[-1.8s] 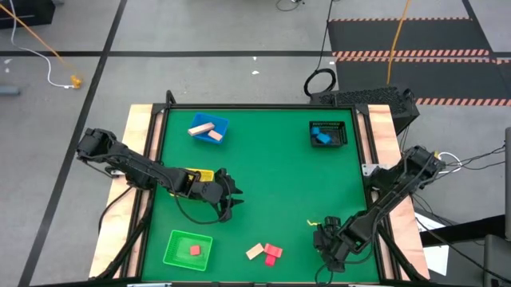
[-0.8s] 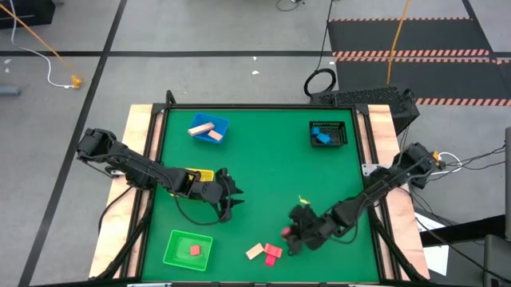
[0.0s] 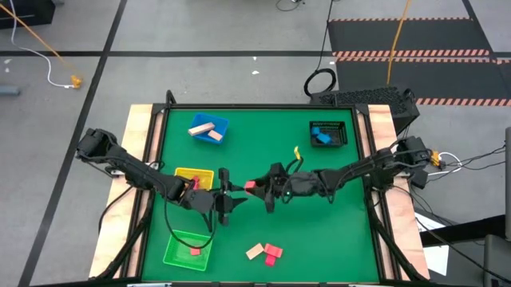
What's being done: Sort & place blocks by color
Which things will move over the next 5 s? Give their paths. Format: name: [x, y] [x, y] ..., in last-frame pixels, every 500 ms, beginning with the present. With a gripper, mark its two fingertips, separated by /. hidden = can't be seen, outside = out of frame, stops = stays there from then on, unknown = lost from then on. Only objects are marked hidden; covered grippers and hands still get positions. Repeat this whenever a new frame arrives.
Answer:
coral red cube: [251, 187] [249, 189] [248, 190] [248, 186] [248, 186] [248, 189] [245, 194] [233, 206] [221, 218] [199, 238] hidden
robot's left gripper: [248, 189]/[248, 198] [247, 179]/[248, 188] [247, 185]/[248, 196] [250, 175]/[253, 193] [252, 178]/[255, 195] [253, 182]/[254, 192] [252, 187]/[253, 196] [252, 186]/[253, 195] [241, 197]/[242, 206] [202, 236]/[204, 242] [187, 243]/[189, 250]
robot's right gripper: [246, 189]/[248, 184] [245, 190]/[247, 185] [245, 189]/[245, 184] [244, 186]/[245, 181] [243, 183]/[243, 179] [243, 185]/[243, 181] [245, 188]/[243, 181] [251, 186]/[247, 180] [265, 181]/[264, 173] [264, 205]/[265, 195] [260, 220]/[261, 211]

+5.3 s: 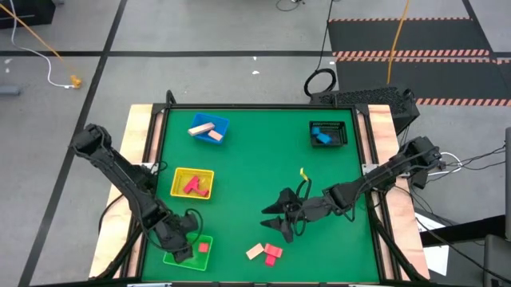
plain wooden block: [255, 251] [255, 251] [255, 251] [255, 251] [255, 251] [256, 251] [256, 249] [249, 228] [241, 204] [221, 149] [213, 124]
robot's left gripper: [187, 241]/[192, 257] [204, 258]/[203, 270] [234, 231]/[232, 243] [242, 235]/[240, 247] [252, 243]/[249, 254] [259, 243]/[259, 261] [253, 237]/[255, 254] [256, 242]/[256, 250] [242, 206]/[243, 214] [216, 143]/[220, 149] [207, 124]/[212, 128]

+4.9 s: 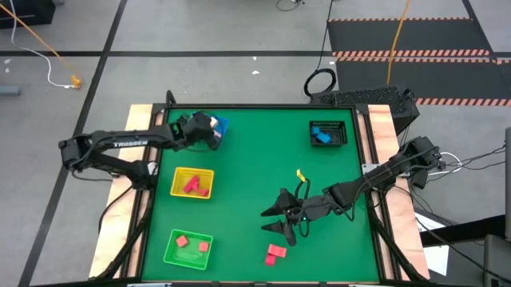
robot's left gripper: [207, 125]/[213, 129] [207, 124]/[215, 129] [222, 134]/[229, 143] [229, 190]/[230, 204] [236, 222]/[234, 238] [247, 233]/[244, 248] [258, 243]/[255, 259] [270, 246]/[266, 261] [272, 241]/[268, 261] [273, 238]/[269, 256] [274, 237]/[271, 254]

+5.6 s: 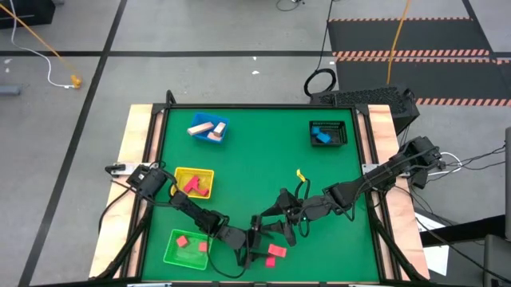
coral red arch block: [277, 250] [277, 251] [276, 249] [266, 240] [232, 206] [214, 187] [208, 193] [197, 223] [187, 253] stops
robot's left gripper: [273, 239]/[269, 256] [273, 245]/[269, 256] [272, 246]/[270, 254] [265, 236]/[263, 244] [225, 202]/[225, 211] [208, 183]/[209, 191] [204, 189]/[204, 197] [190, 226]/[185, 233] [183, 247]/[180, 253] stops

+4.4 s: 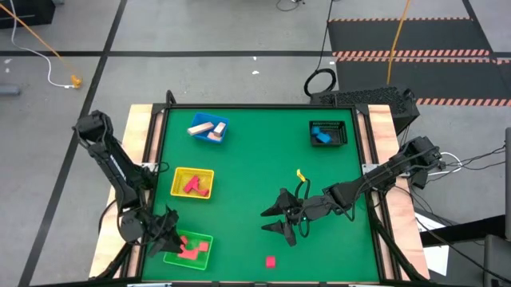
robot's left gripper: [184, 248]/[182, 253] [184, 246]/[182, 253] [191, 239]/[187, 252] [216, 225]/[213, 243] [235, 224]/[233, 242] [246, 230]/[243, 248] [252, 233]/[249, 251] [250, 234]/[247, 251] [249, 229]/[247, 246] [244, 226]/[243, 244] [242, 229]/[241, 246]
robot's right gripper: [261, 227]/[261, 216] [261, 227]/[261, 216] [261, 227]/[261, 216] [261, 227]/[261, 216] [261, 227]/[261, 216] [261, 227]/[261, 216] [257, 220]/[257, 210] [258, 222]/[258, 213] [262, 234]/[266, 226] [268, 266]/[277, 264] [271, 264]/[282, 265]

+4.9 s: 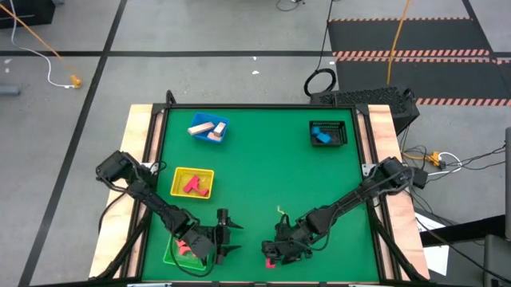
pink cube: [271, 261] [271, 261] [271, 262] [266, 259] [264, 258] [264, 259] hidden hidden hidden [258, 242] [259, 235]
robot's right gripper: [271, 264]/[281, 264] [267, 258]/[278, 259] [265, 262]/[274, 264] [260, 256]/[267, 256] [261, 252]/[263, 252] [254, 249]/[259, 245] [255, 261]/[258, 254] [257, 262]/[258, 251] [258, 263]/[257, 253] [254, 246]/[256, 236] [253, 239]/[257, 229]

